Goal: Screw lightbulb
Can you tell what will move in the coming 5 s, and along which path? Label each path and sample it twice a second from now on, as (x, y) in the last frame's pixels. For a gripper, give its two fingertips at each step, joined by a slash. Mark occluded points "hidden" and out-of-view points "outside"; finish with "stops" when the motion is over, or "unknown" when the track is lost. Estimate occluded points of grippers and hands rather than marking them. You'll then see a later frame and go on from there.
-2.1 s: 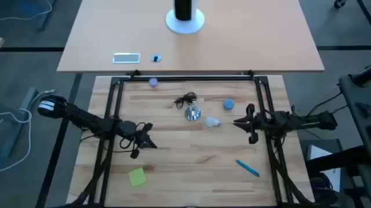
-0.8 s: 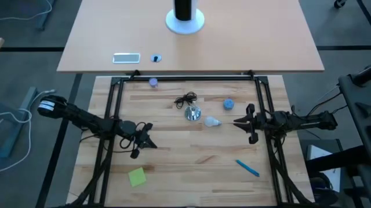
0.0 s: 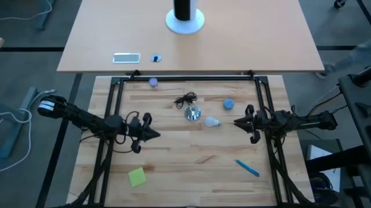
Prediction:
white light bulb: (212, 122) (212, 122) (212, 122) (212, 122) (212, 122) (212, 122) (212, 122) (212, 122) (209, 119) (202, 111) (196, 103)
robot's left gripper: (160, 135)/(160, 135) (156, 131)/(156, 131) (166, 119)/(166, 119) (173, 118)/(173, 118) (186, 121)/(186, 121) (180, 118)/(180, 118) (178, 118)/(178, 118) (178, 118)/(178, 118) (178, 119)/(178, 119) (179, 111)/(179, 111) (181, 98)/(181, 98)
robot's right gripper: (234, 124)/(234, 121) (232, 122)/(232, 120) (228, 114)/(229, 112) (223, 113)/(223, 111) (221, 123)/(222, 116) (216, 126)/(218, 117) (215, 127)/(216, 118) (213, 127)/(213, 122) (205, 125)/(205, 121) (201, 107)/(202, 103) (192, 107)/(193, 103)

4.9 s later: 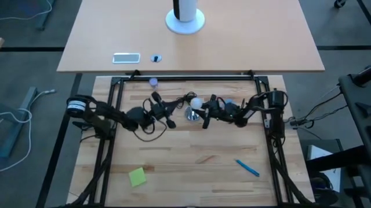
robot's left gripper: (180, 100)/(180, 100) (182, 98)/(182, 98) (183, 97)/(183, 97) (188, 100)/(188, 100) (189, 98)/(189, 98) (188, 97)/(188, 97) (183, 93)/(183, 93) (179, 98)/(179, 98) (181, 108)/(181, 108) (186, 108)/(186, 108) (187, 106)/(187, 106)
robot's right gripper: (193, 108)/(194, 104) (192, 104)/(193, 101) (190, 107)/(191, 103) (189, 109)/(191, 103) (189, 110)/(192, 104) (190, 110)/(194, 102) (191, 111)/(195, 103) (198, 114)/(201, 105) (206, 101)/(207, 99) (204, 102)/(204, 102) (200, 104)/(200, 104)

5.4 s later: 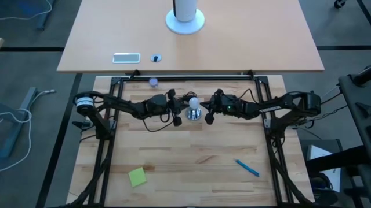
robot's left gripper: (189, 106)/(189, 106) (187, 105)/(187, 105) (188, 106)/(188, 106) (187, 103)/(187, 103) (186, 103)/(186, 103) (186, 102)/(186, 102) (184, 100)/(184, 100) (185, 103)/(185, 103) (184, 100)/(184, 100) (185, 106)/(185, 106) (184, 101)/(184, 101)

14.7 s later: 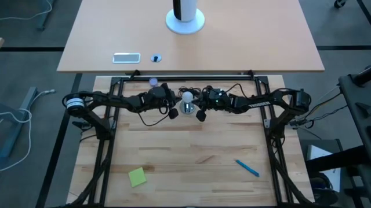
bundled black power cord: (190, 92) (190, 92) (190, 92) (190, 92) (192, 93) (194, 94) (197, 95) stops

